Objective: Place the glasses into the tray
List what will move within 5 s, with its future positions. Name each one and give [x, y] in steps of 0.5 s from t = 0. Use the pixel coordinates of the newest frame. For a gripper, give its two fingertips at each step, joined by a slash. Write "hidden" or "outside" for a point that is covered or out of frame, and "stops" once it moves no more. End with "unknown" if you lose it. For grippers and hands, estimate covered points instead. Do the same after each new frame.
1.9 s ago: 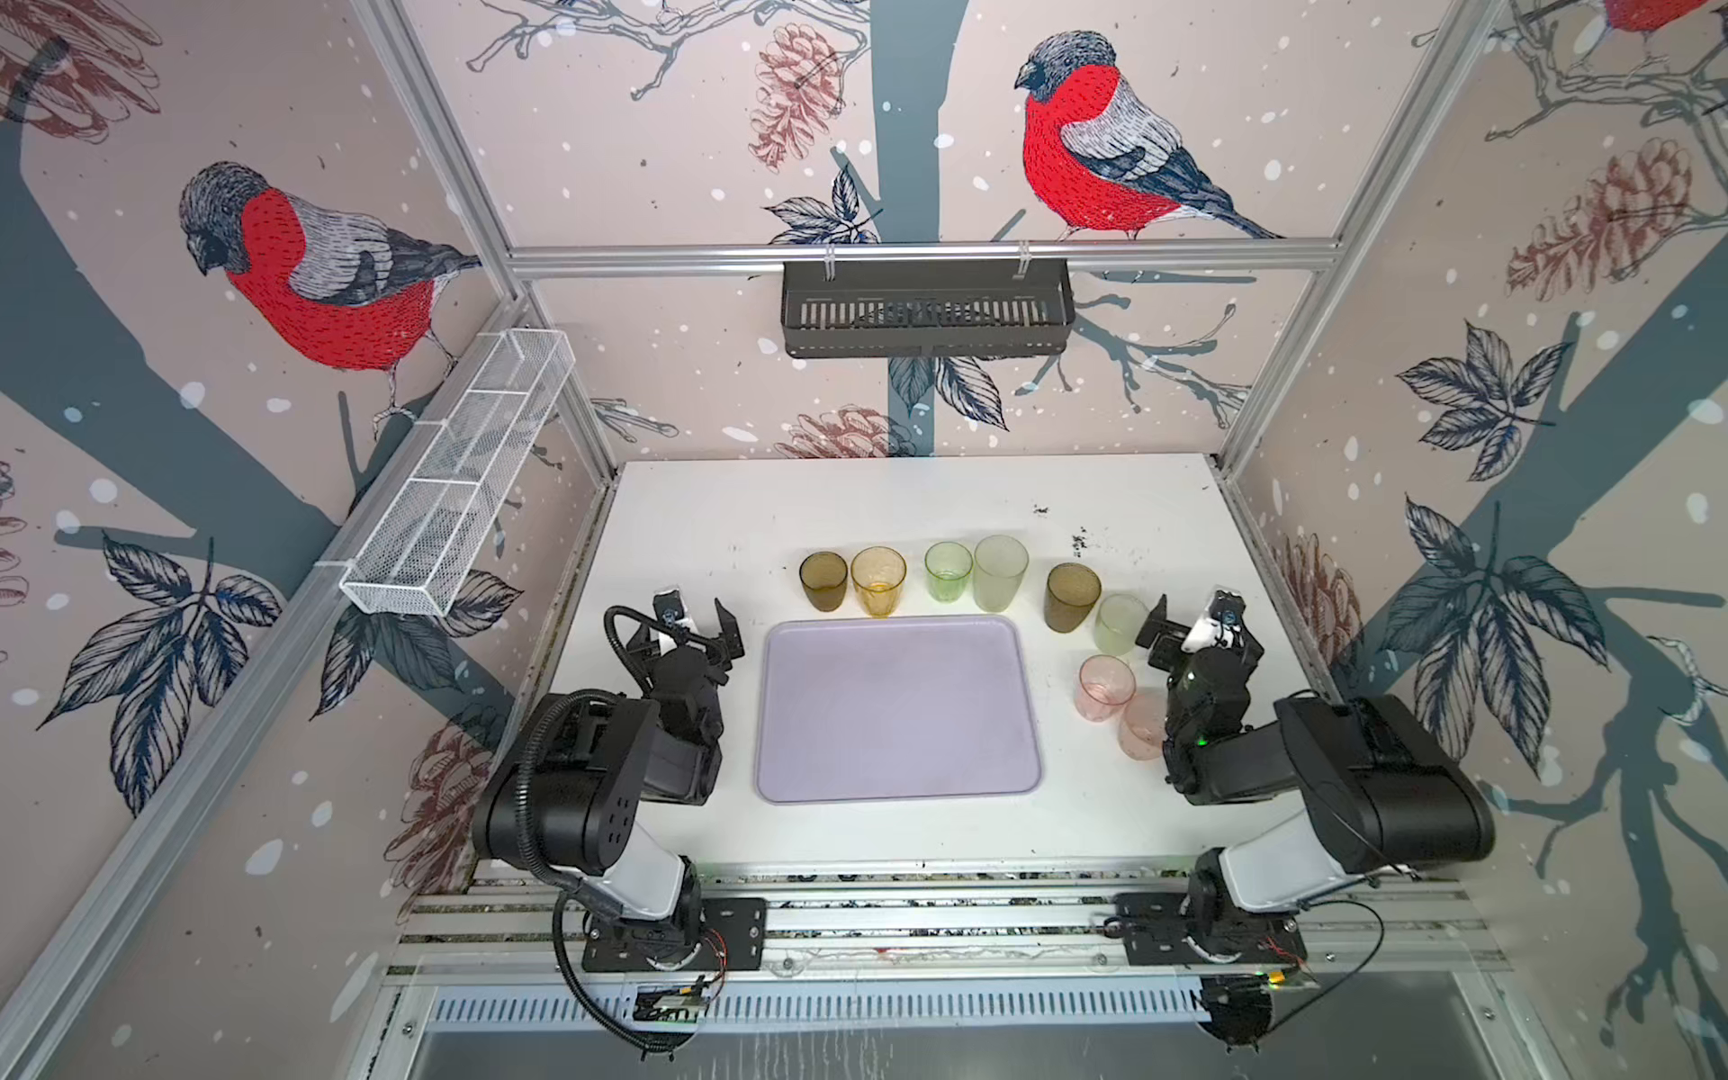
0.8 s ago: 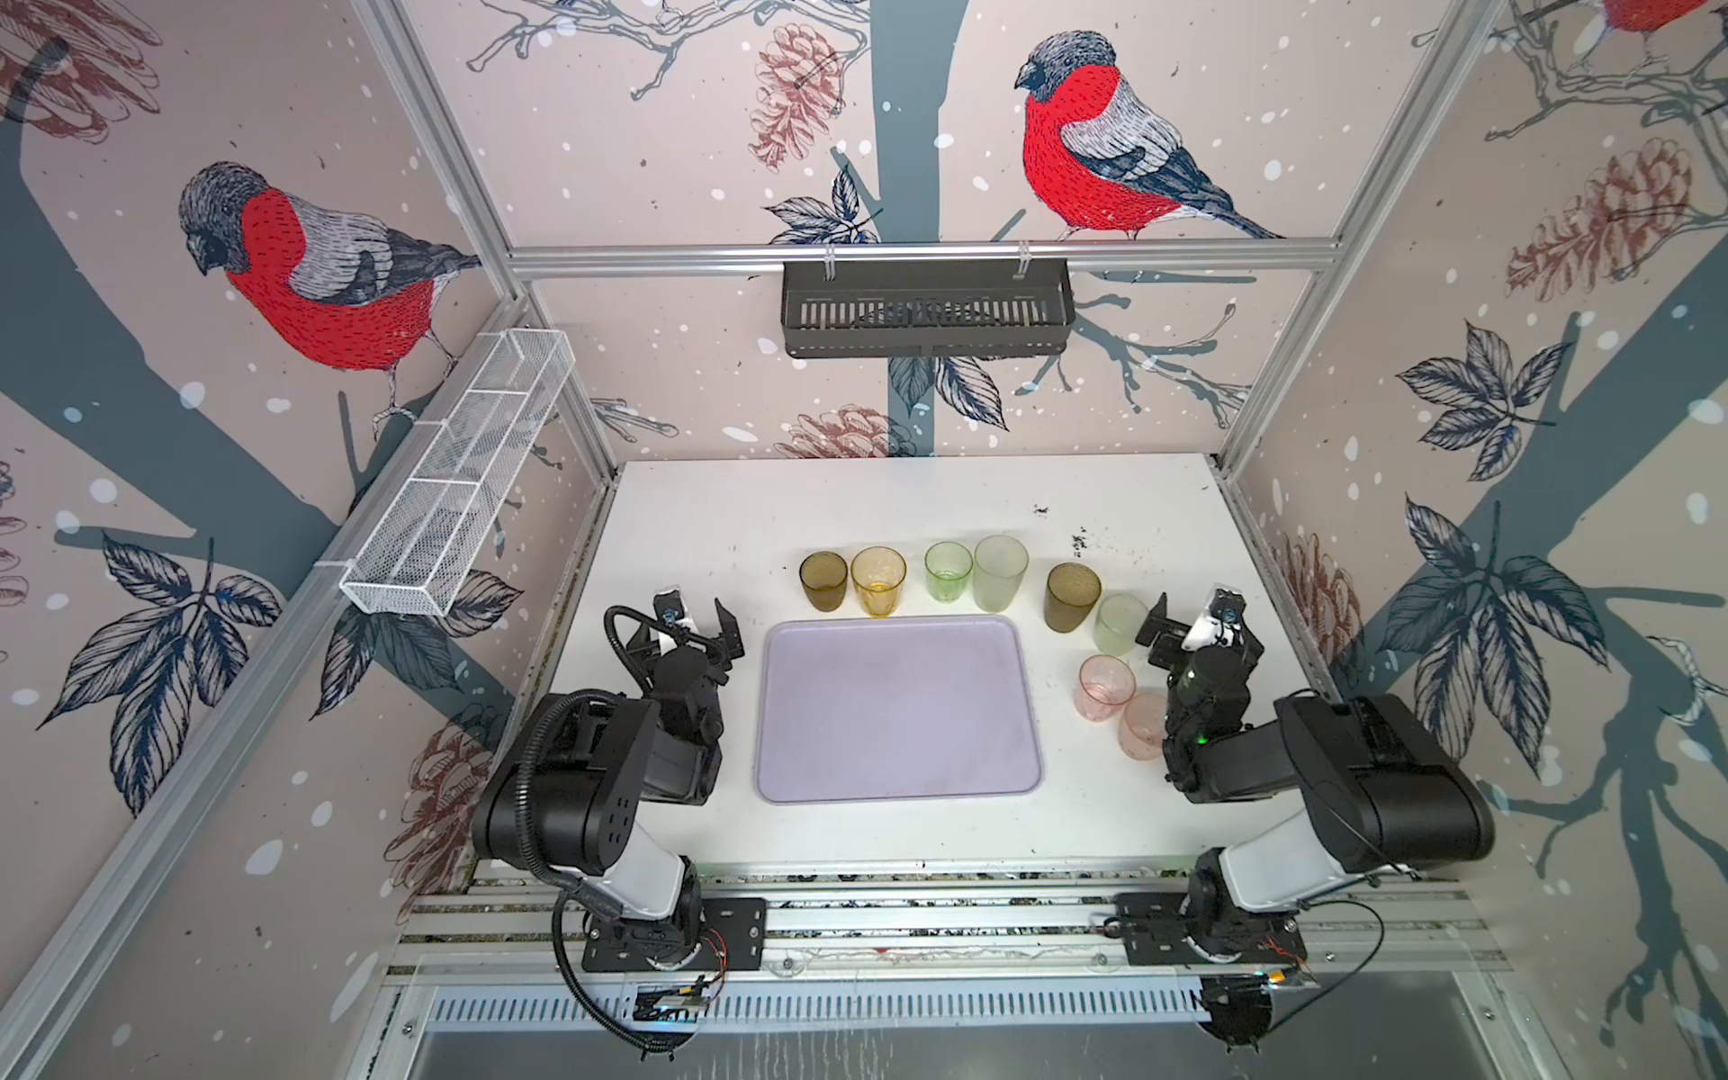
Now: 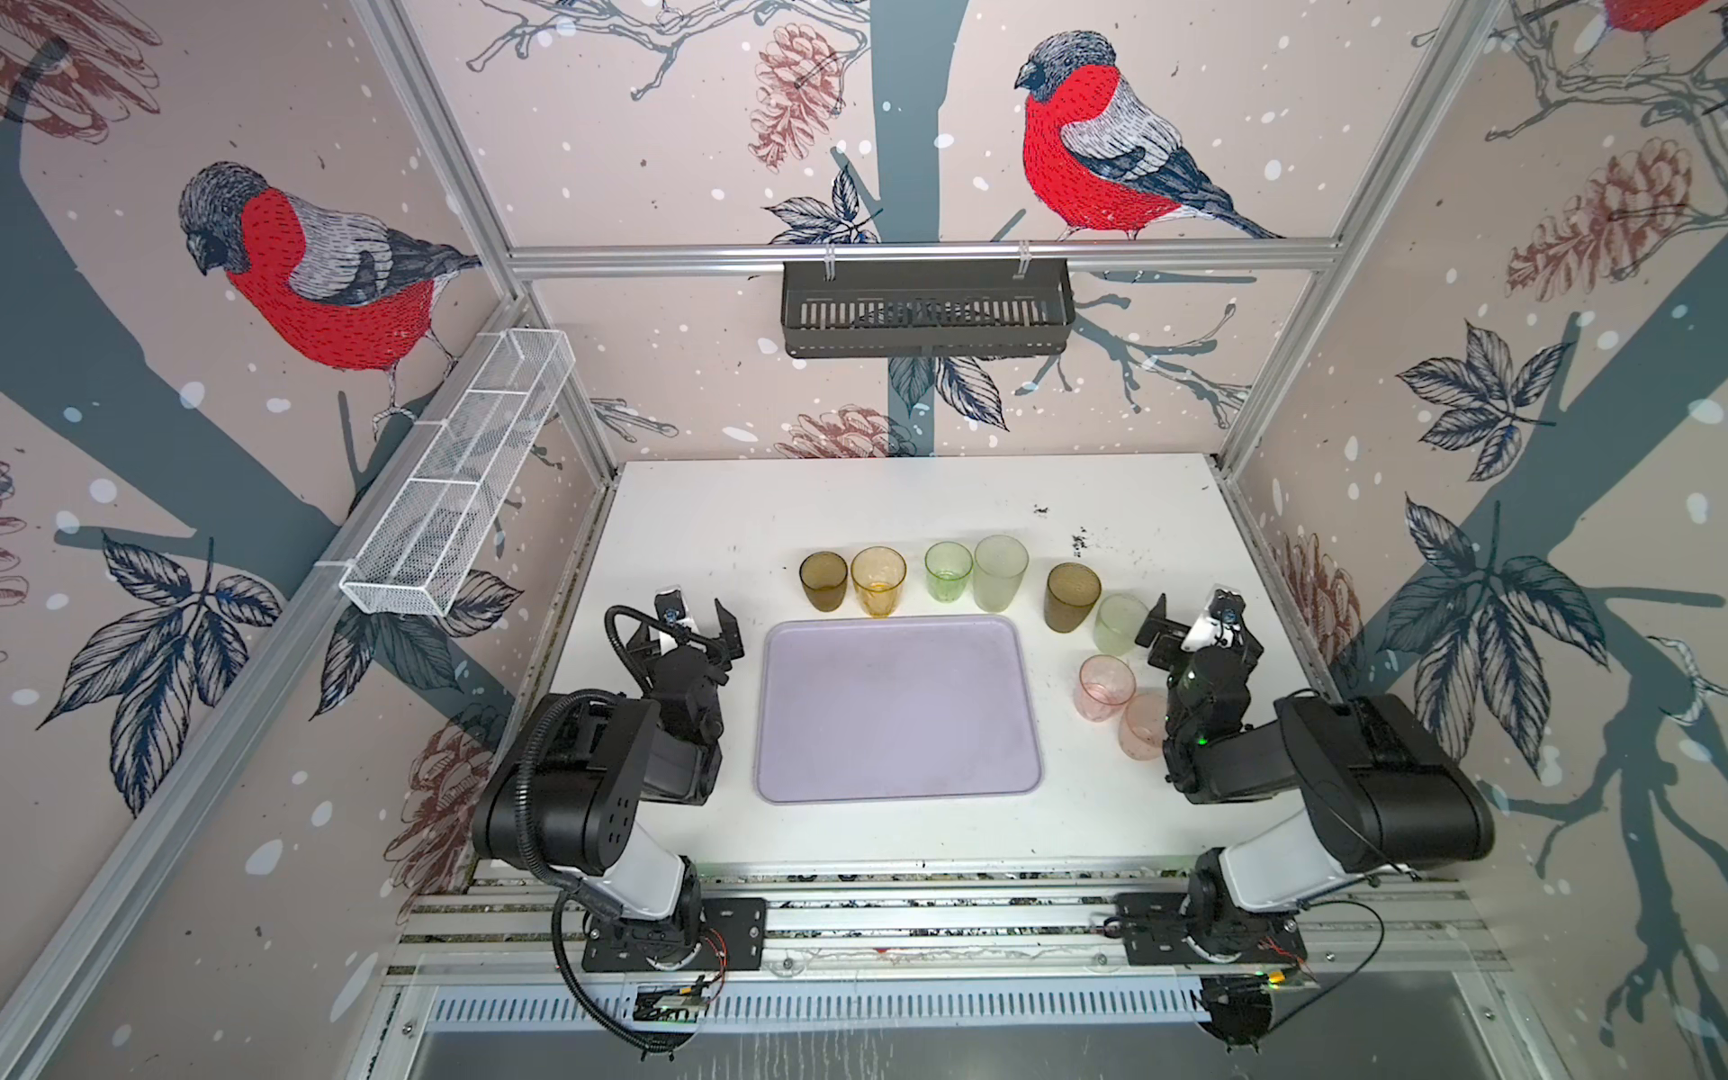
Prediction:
robot's left gripper: [648, 620]/[715, 604] [614, 597]/[684, 571] [675, 608]/[743, 584] [737, 577]/[800, 552] [762, 567]/[815, 547] [775, 567]/[817, 554] [787, 573]/[817, 566] [798, 577]/[814, 574] [800, 578]/[809, 576] [800, 576]/[803, 576] [780, 580]/[784, 579]
robot's right gripper: [1166, 594]/[1234, 616] [1181, 572]/[1252, 595] [1189, 536]/[1269, 561] [1087, 526]/[1162, 527] [997, 550]/[1060, 527] [967, 568]/[1025, 535] [966, 568]/[1025, 536] [973, 561]/[1033, 530] [982, 557]/[1042, 528] [995, 543]/[1058, 516] [994, 544]/[1056, 517]

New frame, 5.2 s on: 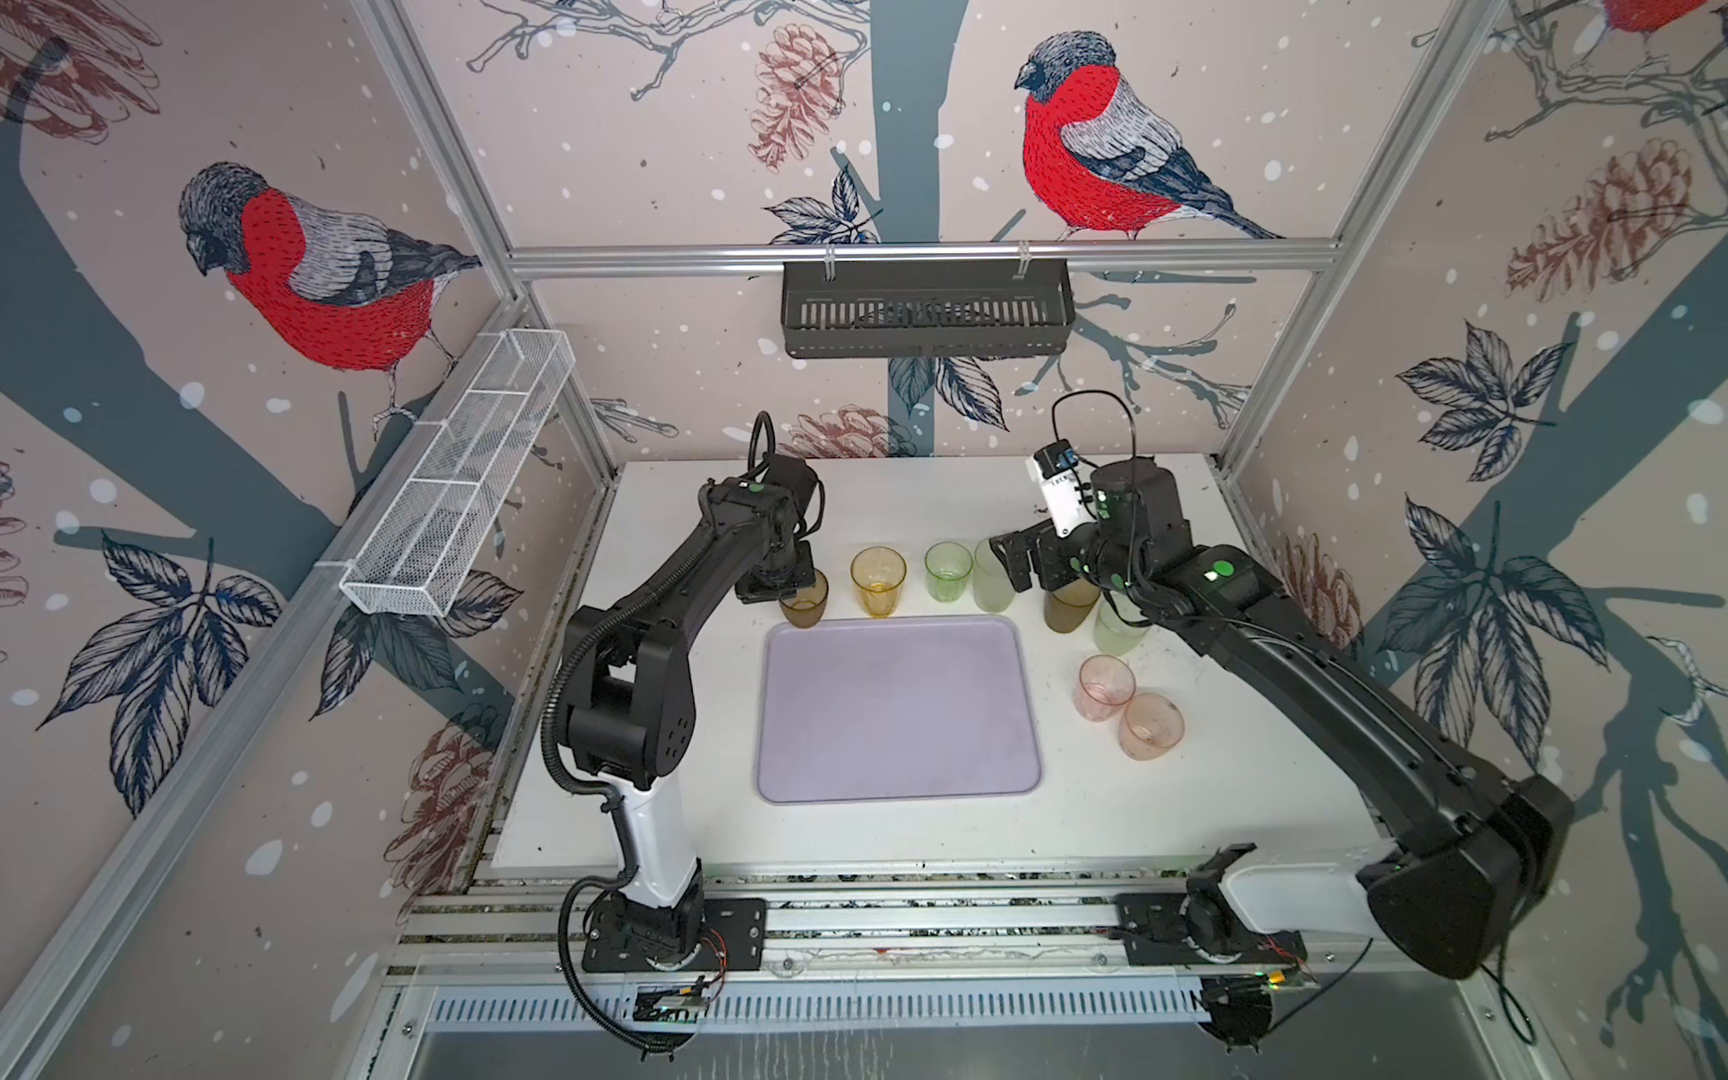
brown glass: [802, 597] [800, 631] stops
robot's left gripper: [778, 595]/[782, 595] [774, 632]/[778, 632] [778, 644]/[781, 644] [778, 644]/[782, 643] [774, 645]/[788, 642] [762, 615]/[801, 607] [806, 572]/[844, 564] [831, 573]/[863, 568] [840, 572]/[863, 569] stops
robot's right gripper: [993, 542]/[1055, 515] [980, 552]/[1040, 523] [969, 567]/[1027, 535] [966, 569]/[1024, 536] [968, 567]/[1026, 534] [969, 567]/[1027, 534] [972, 566]/[1031, 534] [970, 569]/[1028, 537] [969, 578]/[1027, 547] stops

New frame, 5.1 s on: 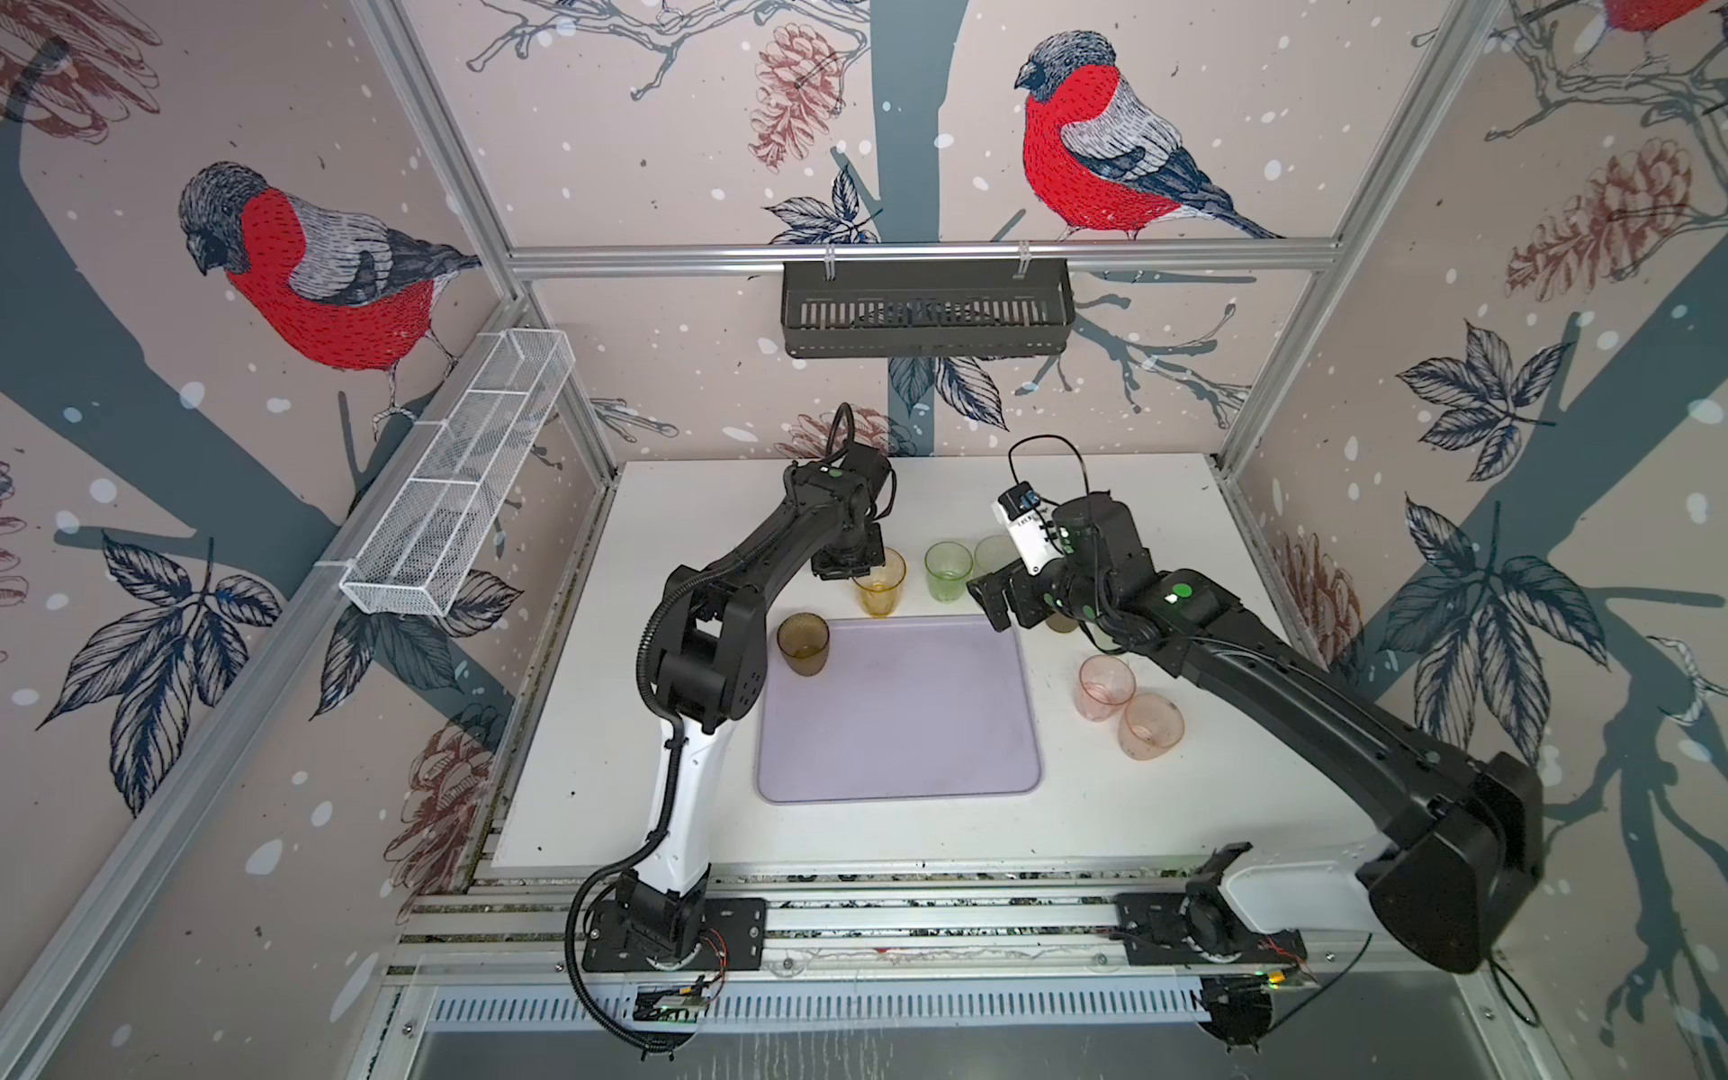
amber glass: [877, 580] [877, 578] [877, 575] [879, 586] [877, 607] [877, 624] stops
robot's left gripper: [849, 575]/[858, 573] [851, 573]/[855, 573] [851, 571]/[854, 571] [850, 576]/[854, 575] [847, 601]/[851, 601] [850, 618]/[854, 618] stops

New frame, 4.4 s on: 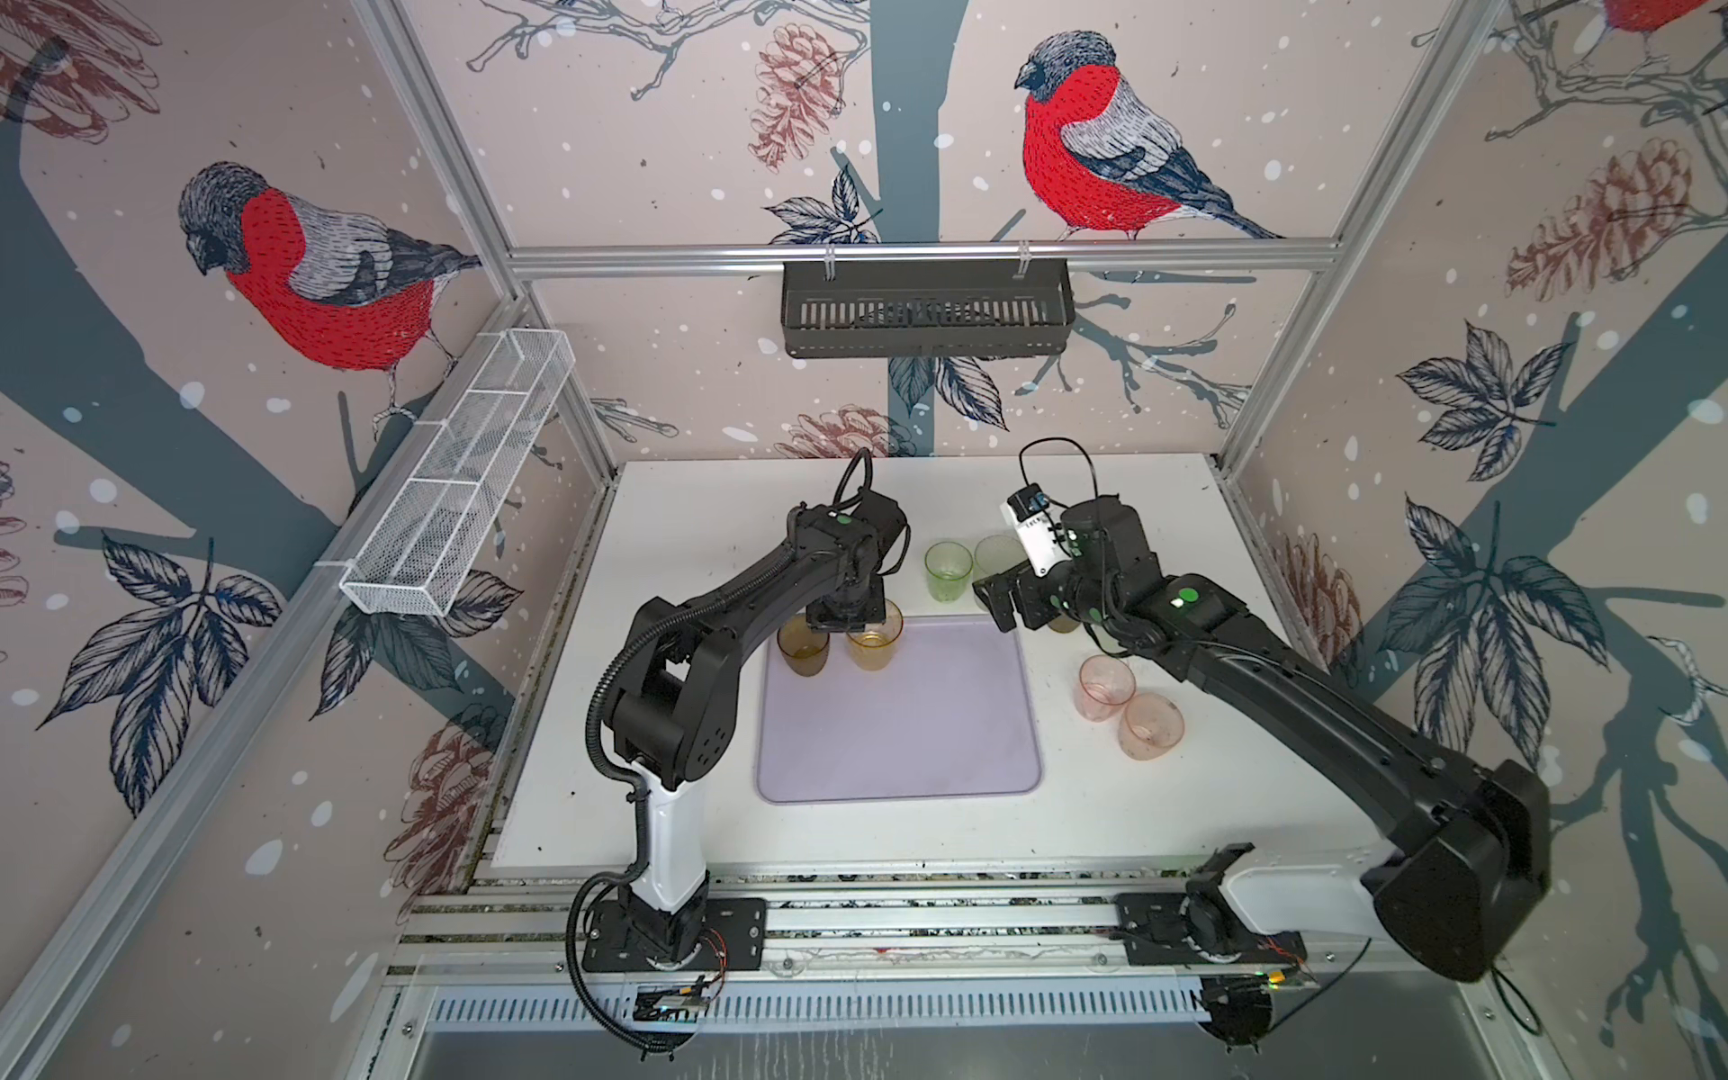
robot's left gripper: [845, 627]/[848, 627] [843, 622]/[853, 622] [840, 605]/[855, 605] [863, 567]/[887, 565] [899, 555]/[928, 548] [910, 563]/[938, 557] [911, 561]/[939, 556] [909, 551]/[934, 547] [913, 550]/[934, 548] [918, 563]/[933, 562] [922, 564]/[930, 564]
robot's right gripper: [976, 585]/[1033, 555] [976, 585]/[1033, 554] [976, 576]/[1033, 546] [995, 553]/[1056, 525] [1017, 545]/[1079, 520] [1026, 544]/[1088, 524] [1021, 530]/[1084, 517] [1012, 534]/[1074, 522] stops

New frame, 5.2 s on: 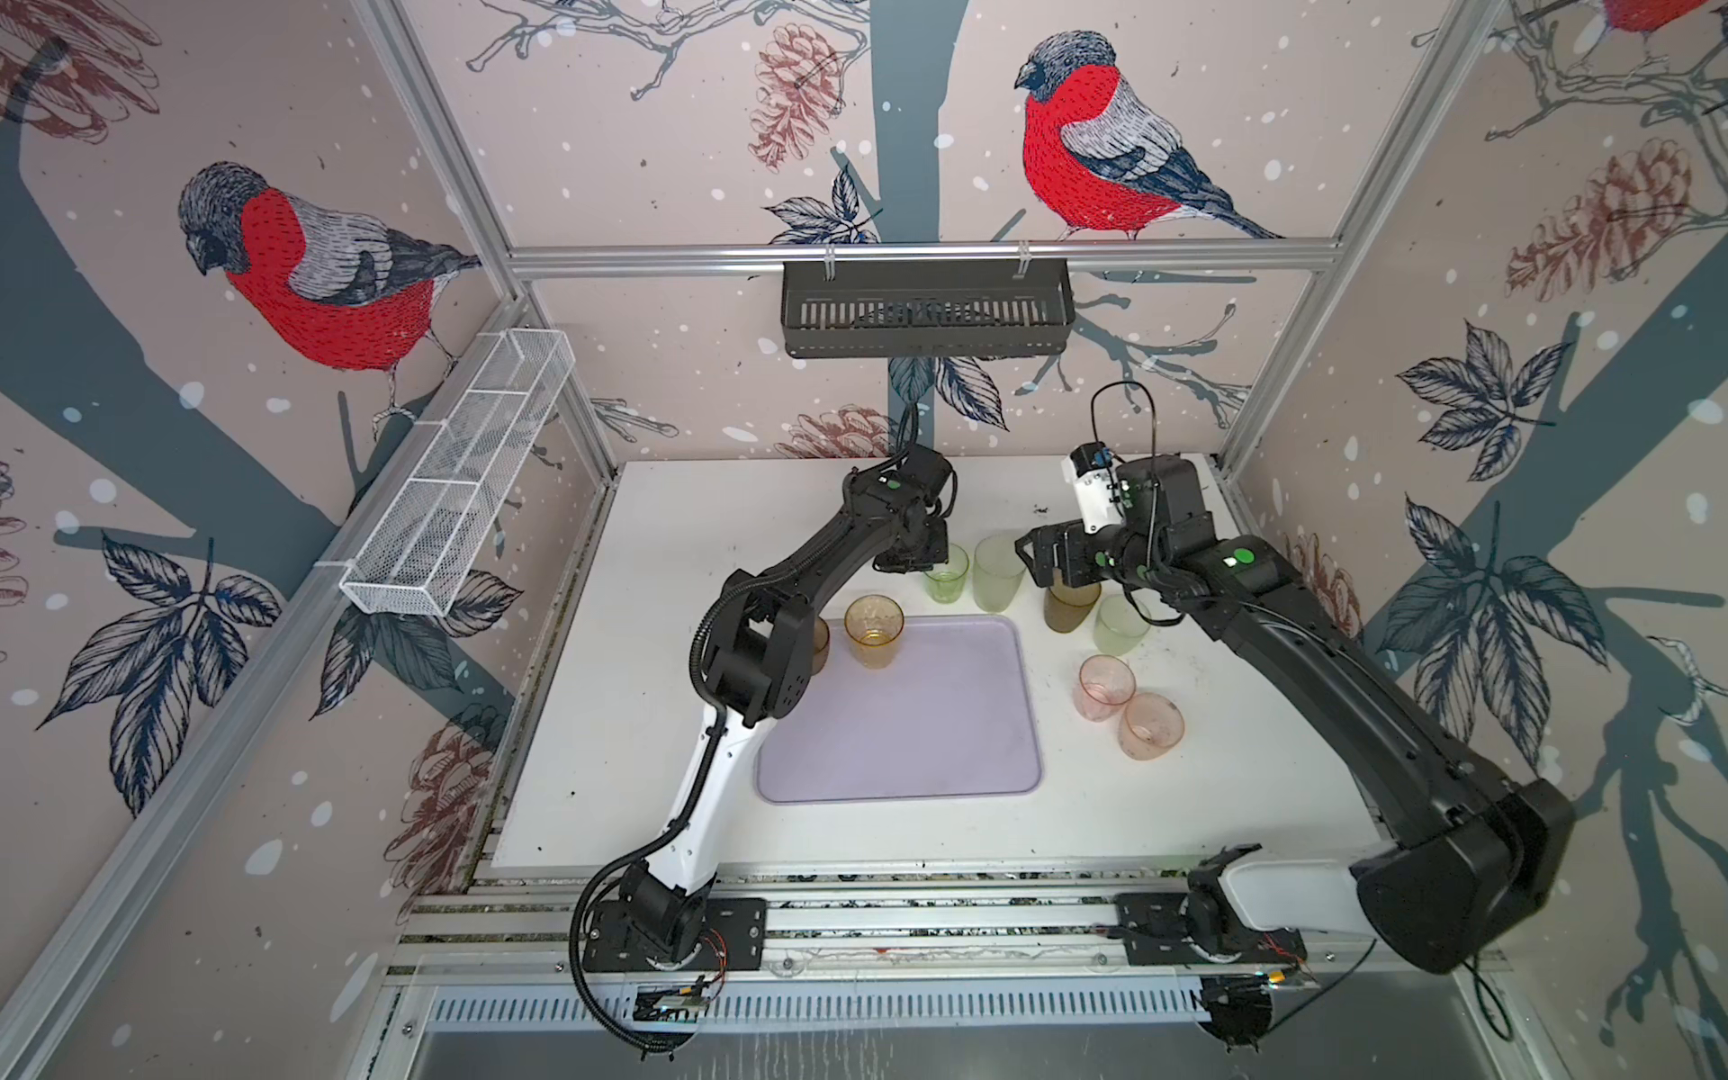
short green glass: [948, 570] [941, 556] [928, 549] [903, 571] [868, 630] [842, 672] [824, 689] [806, 707] [798, 712] stops
robot's left gripper: [923, 564]/[929, 564] [921, 554]/[924, 554] [904, 534]/[907, 534] [873, 561]/[877, 561] [837, 633]/[840, 632] [815, 684]/[819, 684] [796, 713]/[800, 713] [776, 710]/[779, 710] stops
robot's right gripper: [1018, 546]/[1079, 533] [1024, 546]/[1086, 534] [1023, 544]/[1087, 531] [1016, 543]/[1080, 527] [1006, 546]/[1069, 530] [1000, 554]/[1062, 536] [992, 563]/[1053, 543] stops

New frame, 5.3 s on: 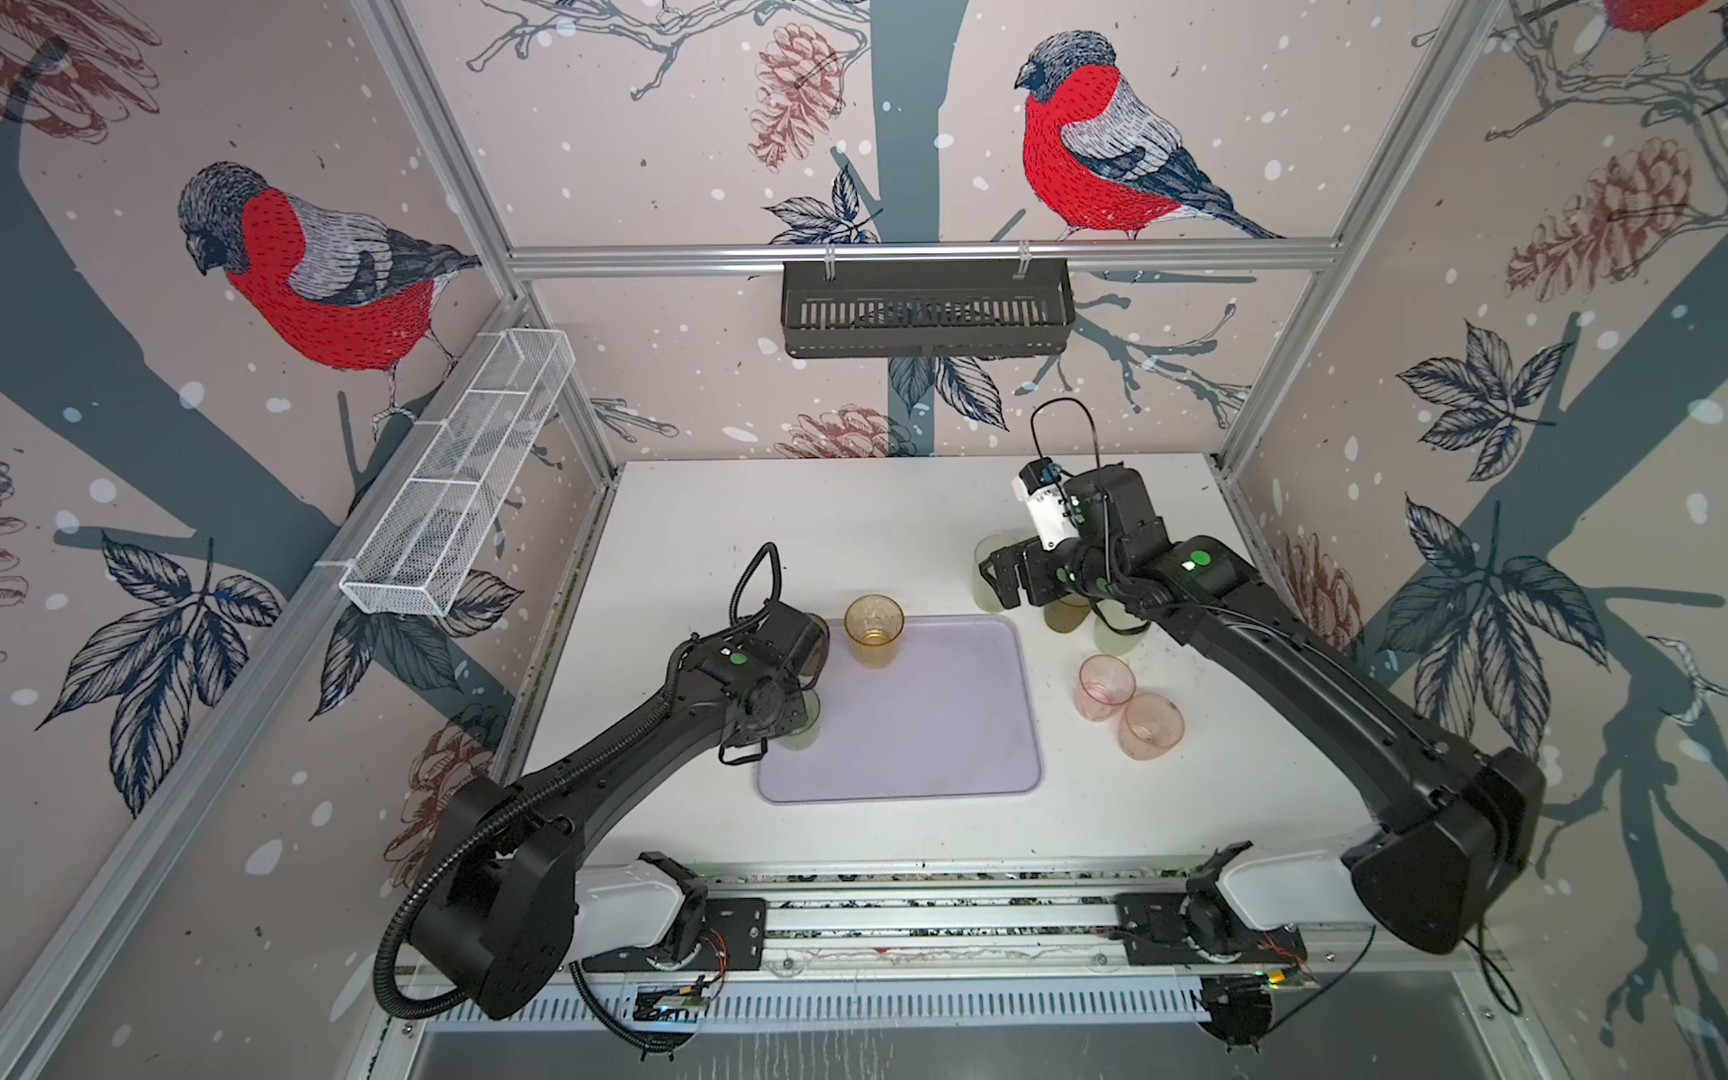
robot's left gripper: [760, 721]/[775, 718] [756, 696]/[788, 686] [775, 655]/[824, 640] [798, 626]/[859, 611] [796, 625]/[856, 608] [804, 619]/[863, 603] [809, 610]/[867, 593] stops
robot's right gripper: [982, 568]/[1042, 546] [981, 563]/[1042, 542] [975, 557]/[1035, 536] [966, 556]/[1019, 536] [969, 566]/[1010, 551] [969, 568]/[1000, 555] [971, 572]/[996, 562] stops

